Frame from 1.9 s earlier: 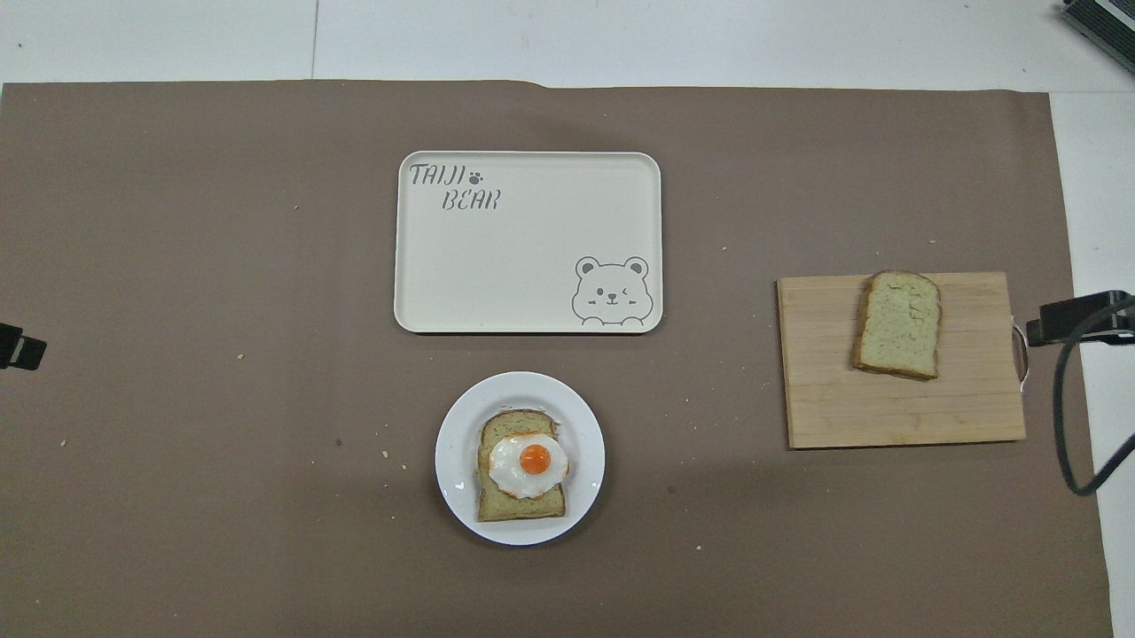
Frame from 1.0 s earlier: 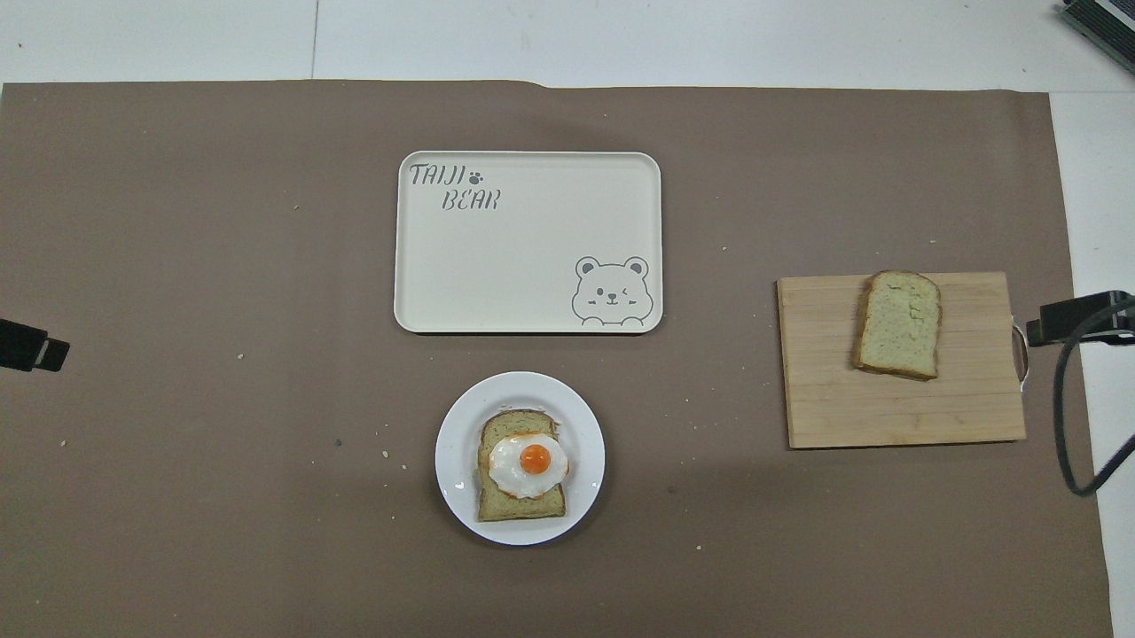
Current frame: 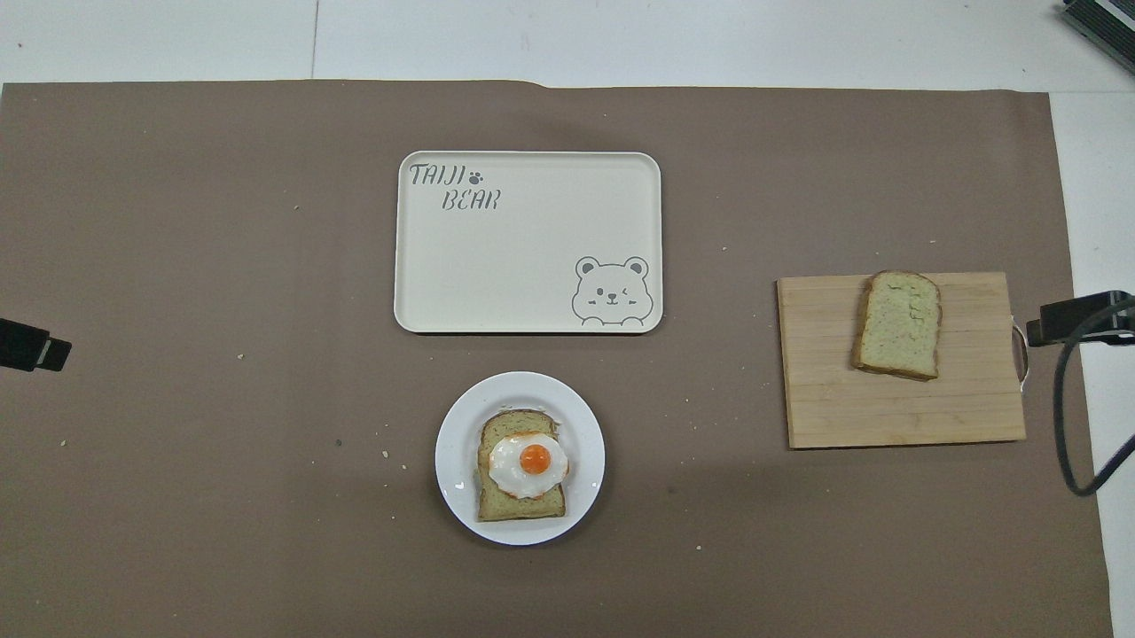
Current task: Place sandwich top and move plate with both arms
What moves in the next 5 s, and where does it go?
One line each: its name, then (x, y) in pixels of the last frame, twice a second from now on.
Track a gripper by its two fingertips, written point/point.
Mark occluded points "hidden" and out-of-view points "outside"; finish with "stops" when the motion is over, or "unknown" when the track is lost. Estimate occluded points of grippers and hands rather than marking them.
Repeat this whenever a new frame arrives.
robot's left gripper: (61, 357)/outside (111, 364)/(9, 330) (109, 362)/(7, 329) stops
robot's right gripper: outside/(1037, 334) outside/(1037, 334) outside/(1037, 334) outside/(1037, 334) outside/(1037, 334) outside/(1038, 335) (1090, 348)/(997, 343) (992, 324)/(917, 320) (961, 314)/(895, 306) (955, 327)/(897, 310) (941, 335)/(889, 316)

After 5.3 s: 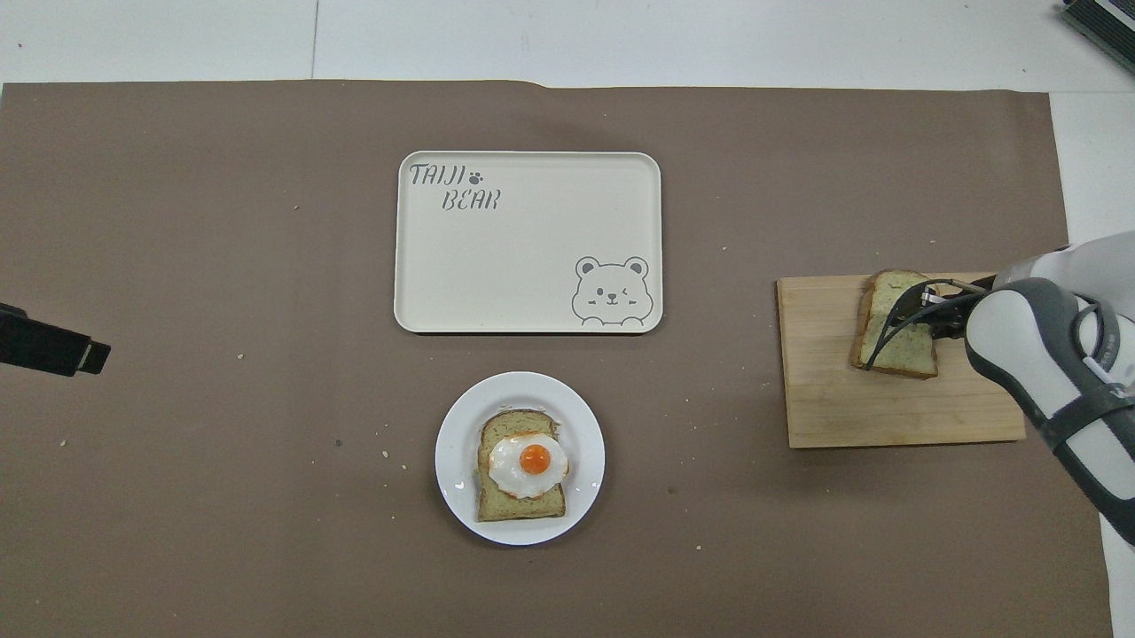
plain bread slice: (896, 324) (896, 323) (878, 316) (878, 317) (806, 343) (667, 365) (559, 406) (522, 432) (514, 440) stops
robot's left gripper: (101, 360)/outside (102, 360)/outside (102, 360)/outside (102, 360)/outside (104, 361)/(2, 329) (111, 367)/(9, 334) (116, 376)/(15, 342) (121, 377)/(21, 342) (126, 379)/(26, 343) (169, 388)/(72, 347) (165, 383)/(68, 343)
robot's right gripper: (928, 331)/(895, 319) (924, 329)/(899, 320) (909, 317)/(905, 316) (915, 307)/(910, 307) (848, 330)/(844, 331) (692, 353)/(687, 354) (582, 403)/(577, 404) (561, 428)/(556, 428) (545, 439)/(540, 439) (568, 430)/(542, 429) (685, 326)/(620, 322)

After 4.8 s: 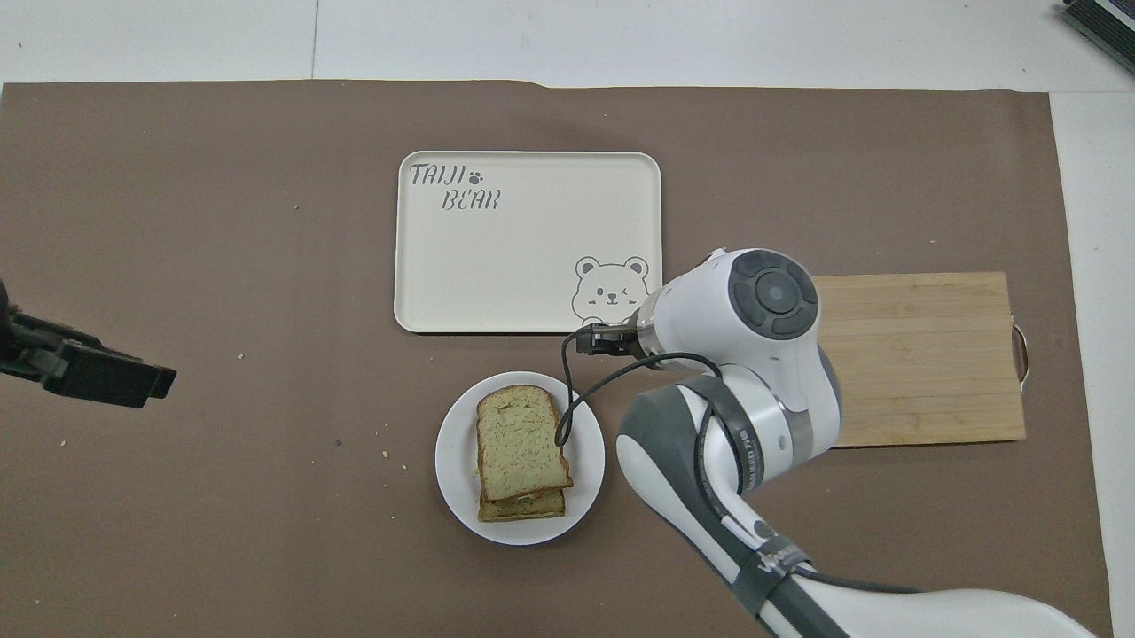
plain bread slice: (521, 443) (521, 443) (521, 443) (521, 443) (521, 443) (521, 443) (523, 443) (528, 443) (530, 433) (503, 341) (494, 251)
round white plate: (520, 457) (520, 457) (520, 457) (520, 457) (520, 457) (520, 457) (522, 457) (526, 457) (525, 450) (496, 360) (487, 269)
bread slice with fried egg: (521, 466) (521, 466) (521, 466) (521, 466) (521, 466) (521, 466) (524, 466) (529, 466) (527, 459) (499, 367) (492, 276)
robot's left gripper: (167, 384)/(70, 343) (153, 380)/(55, 342) (169, 385)/(80, 353) (267, 383)/(210, 381) (333, 395)/(294, 407) (415, 421)/(390, 429) (452, 439)/(428, 446) (457, 460)/(450, 462) (455, 455)/(451, 456) (417, 355)/(415, 356) (414, 254)/(412, 256)
robot's right gripper: (654, 350)/(593, 348) (760, 299)/(692, 292) (856, 285)/(779, 274) (998, 307)/(908, 295) (1090, 320)/(991, 304) (1116, 321)/(1013, 310) stops

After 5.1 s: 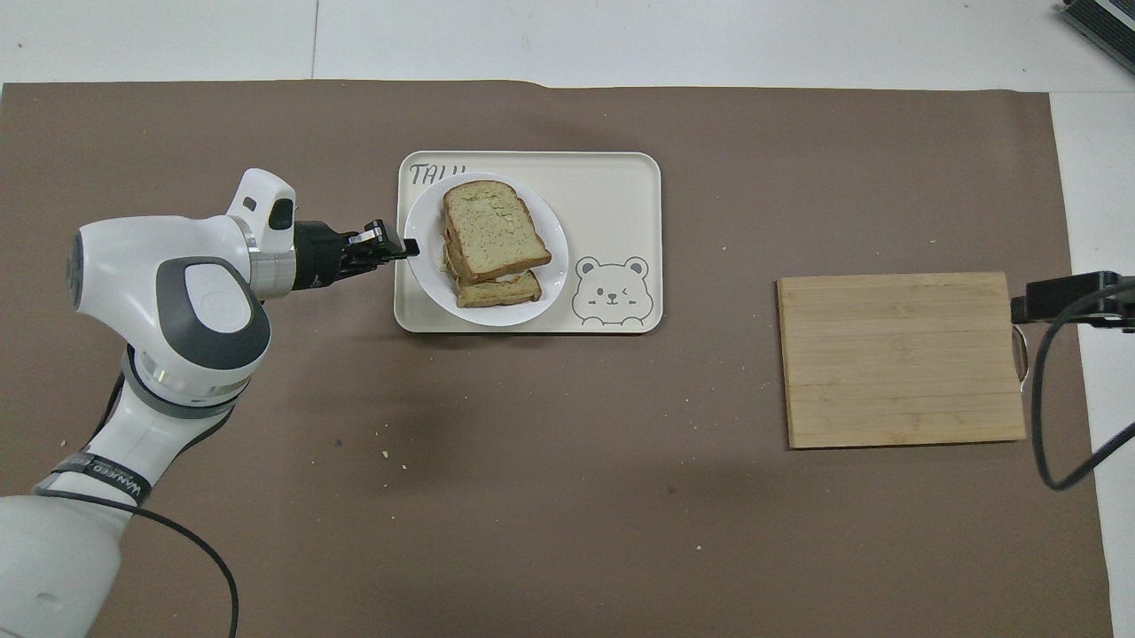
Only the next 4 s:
plain bread slice: (493, 230) (525, 218) stops
round white plate: (486, 248) (520, 234) stops
bread slice with fried egg: (491, 255) (523, 243) stops
robot's left gripper: (418, 247)/(416, 248) (453, 234)/(443, 240) (399, 219)/(350, 232) (246, 250)/(173, 240) (88, 282)/outside outside outside outside outside

